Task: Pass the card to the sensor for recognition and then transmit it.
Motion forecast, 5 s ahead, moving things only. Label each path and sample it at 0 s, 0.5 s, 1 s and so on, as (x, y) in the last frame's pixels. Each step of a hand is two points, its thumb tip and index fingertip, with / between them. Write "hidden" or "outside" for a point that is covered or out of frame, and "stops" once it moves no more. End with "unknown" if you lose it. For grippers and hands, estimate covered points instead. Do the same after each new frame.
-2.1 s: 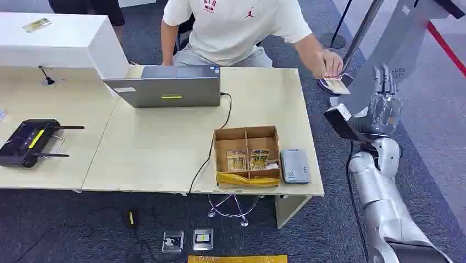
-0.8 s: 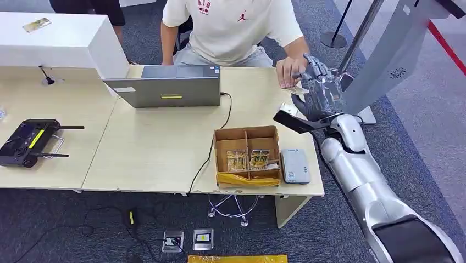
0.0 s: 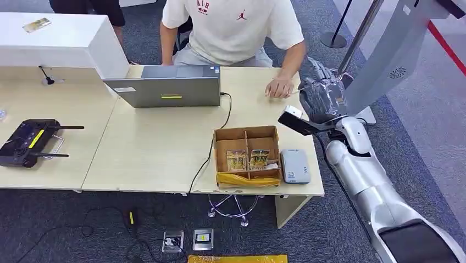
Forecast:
gold printed card: (299, 91) (309, 118) (311, 142) (307, 151) (298, 158) (292, 166) (288, 171) (287, 166) (288, 154) (294, 128) (297, 98)
gold printed card: (258, 159) (258, 159) (258, 159) (258, 159) (258, 159) (258, 159) (258, 159) (258, 161) (261, 170) stops
robot hand: (301, 92)/(301, 86) (311, 119)/(310, 114) (314, 143)/(313, 138) (310, 151)/(308, 147) (301, 159)/(299, 155) (293, 168)/(290, 162) (288, 173)/(285, 166) (288, 166)/(285, 159) (291, 152)/(287, 148) (299, 128)/(294, 124) (302, 99)/(297, 93)
human hand on the right: (267, 93)/(272, 97) (277, 100)/(282, 101) (277, 100)/(283, 102) (276, 99)/(282, 101) (277, 98)/(282, 100) (268, 114)/(274, 119) (254, 139)/(261, 149) (252, 155)/(261, 161) (248, 166)/(256, 168) (275, 120)/(282, 121) (289, 91)/(296, 90)

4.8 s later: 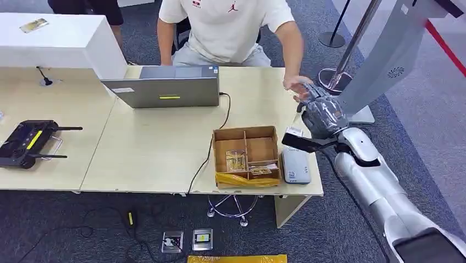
gold printed card: (299, 113) (294, 76) (284, 76) (263, 81) (256, 83) stops
robot hand: (303, 115)/(299, 110) (300, 75)/(295, 69) (286, 85)/(282, 58) (280, 103)/(288, 61) (285, 133)/(292, 92) (291, 164)/(293, 123) (292, 176)/(294, 135) (285, 182)/(288, 142) (275, 190)/(272, 147) (264, 193)/(262, 150) (261, 195)/(260, 153)
human hand on the right: (294, 97)/(301, 97) (282, 81)/(290, 78) (272, 78)/(282, 77) (263, 75)/(268, 78) stops
human hand on the left: (171, 70)/(166, 75) (171, 70)/(166, 75) (171, 70)/(166, 75) (171, 70)/(166, 75) (171, 61)/(164, 66) (172, 60)/(162, 66) (174, 69)/(161, 76) (174, 68)/(161, 76) (174, 60)/(162, 68) (173, 60)/(165, 65) (173, 65)/(167, 70)

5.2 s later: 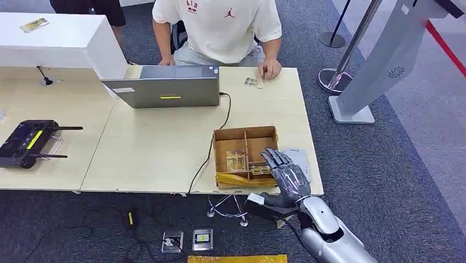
gold printed card: (261, 171) (261, 171) (261, 171) (260, 170) (259, 170) (264, 151) (273, 113) (276, 65) (271, 73) (273, 82) (268, 120)
robot hand: (262, 195)/(261, 153) (262, 193)/(262, 153) (258, 190)/(257, 149) (262, 181)/(259, 160) (263, 175)/(259, 168) (268, 153)/(263, 147) (278, 111)/(273, 106) (282, 64)/(277, 59) (270, 77)/(269, 62) (296, 82)/(308, 38) (336, 81)/(360, 34)
human hand on the right: (260, 75)/(266, 78) (260, 75)/(266, 78) (260, 75)/(266, 78) (260, 75)/(266, 78) (260, 75)/(266, 78) (261, 71)/(264, 77) (264, 65)/(264, 73) (268, 65)/(274, 62) (266, 68)/(273, 70) (273, 78)/(277, 80) (271, 114)/(276, 119)

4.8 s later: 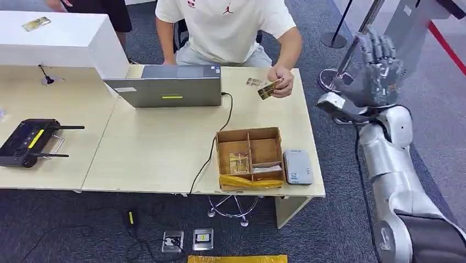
gold printed card: (269, 89) (267, 168) (266, 170) stops
human hand on the right: (275, 78)/(275, 86) (266, 166)/(276, 169) (262, 125)/(272, 130) (259, 83)/(268, 90) (262, 79)/(273, 87) (268, 100)/(285, 108) (271, 112)/(291, 121) (271, 112)/(289, 122) stops

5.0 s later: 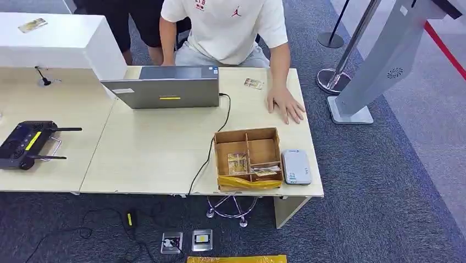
human hand on the right: (271, 112)/(287, 124) (271, 112)/(287, 124) (271, 112)/(287, 124) (271, 112)/(286, 123) (270, 111)/(285, 123) (270, 108)/(283, 119) (269, 100)/(277, 109) (268, 93)/(272, 101) (268, 94)/(269, 101) stops
human hand on the left: (173, 70)/(167, 75) (173, 70)/(167, 75) (173, 64)/(164, 71) (177, 55)/(163, 66) (186, 50)/(172, 61) (186, 49)/(173, 58) (182, 59)/(171, 66) (179, 68)/(169, 72) (173, 68)/(163, 72) stops

